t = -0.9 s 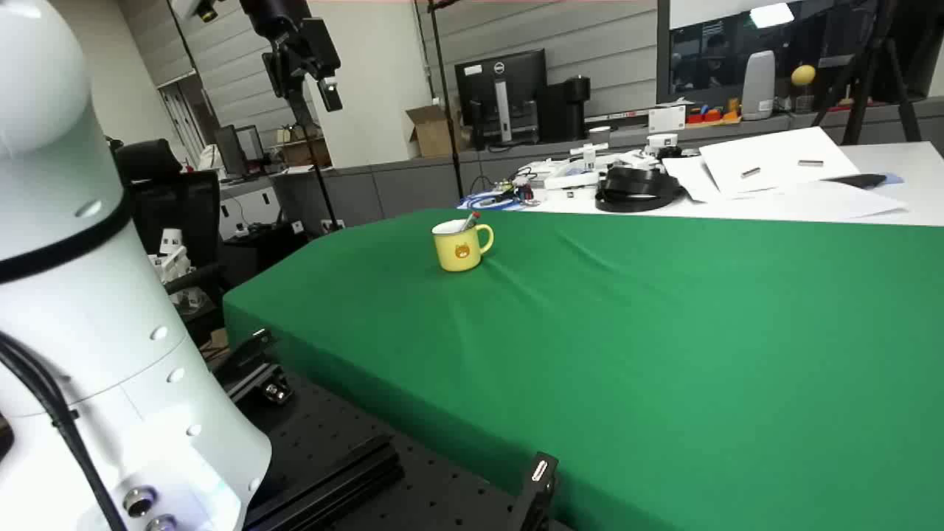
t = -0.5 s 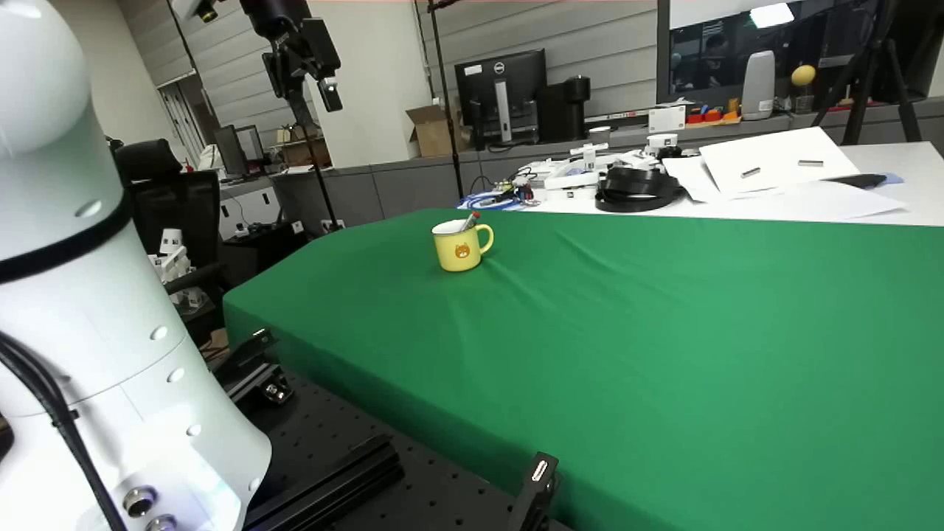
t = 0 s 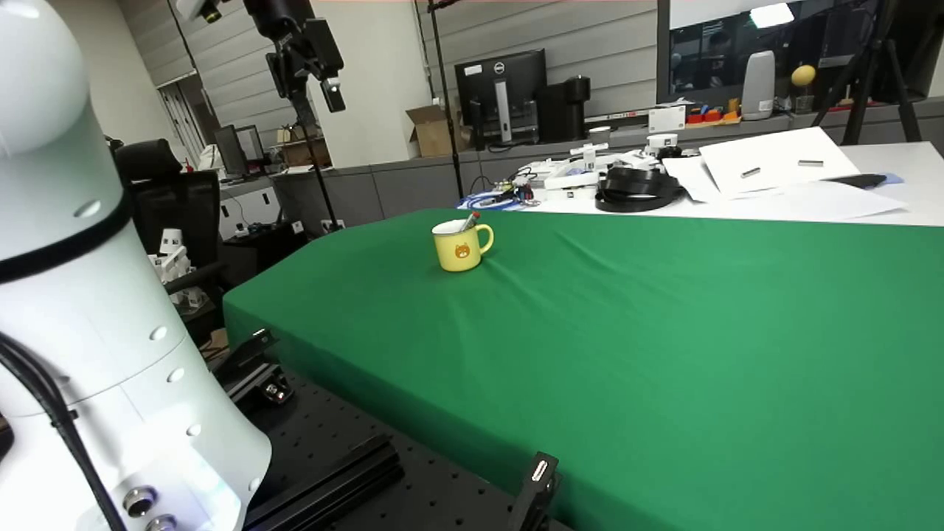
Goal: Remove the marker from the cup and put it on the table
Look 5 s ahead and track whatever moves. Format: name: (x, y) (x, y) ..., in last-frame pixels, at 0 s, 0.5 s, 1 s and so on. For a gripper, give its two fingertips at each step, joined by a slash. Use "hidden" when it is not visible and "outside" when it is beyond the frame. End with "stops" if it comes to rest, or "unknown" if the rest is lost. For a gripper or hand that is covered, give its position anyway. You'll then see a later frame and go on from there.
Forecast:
gripper: (338, 110)/(311, 123) (396, 124)/(373, 131) (452, 136)/(440, 140) (471, 150)/(469, 153) (458, 162)/(467, 159) (459, 161)/(468, 158) (459, 162)/(468, 159) (482, 185)/(492, 175) (491, 211)/(503, 199) (481, 216)/(494, 205) (470, 222)/(482, 212)

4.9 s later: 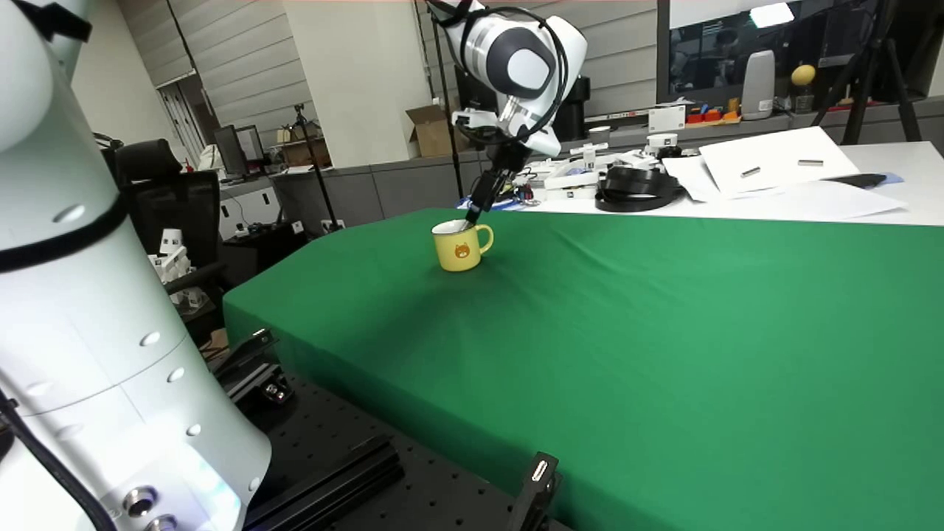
red-capped gray marker: (462, 237) (460, 237) (459, 231) (463, 203) (479, 178) (508, 206) (535, 240) (546, 256) (542, 262) stops
gripper: (471, 222)/(484, 211) (467, 224)/(473, 218) (467, 214)/(470, 211) (466, 183)/(469, 180) (484, 154)/(488, 151) (528, 177)/(533, 174) (555, 224)/(560, 222) (561, 245)/(566, 243) (560, 267)/(564, 263) (547, 240)/(557, 231) (523, 176)/(535, 167)

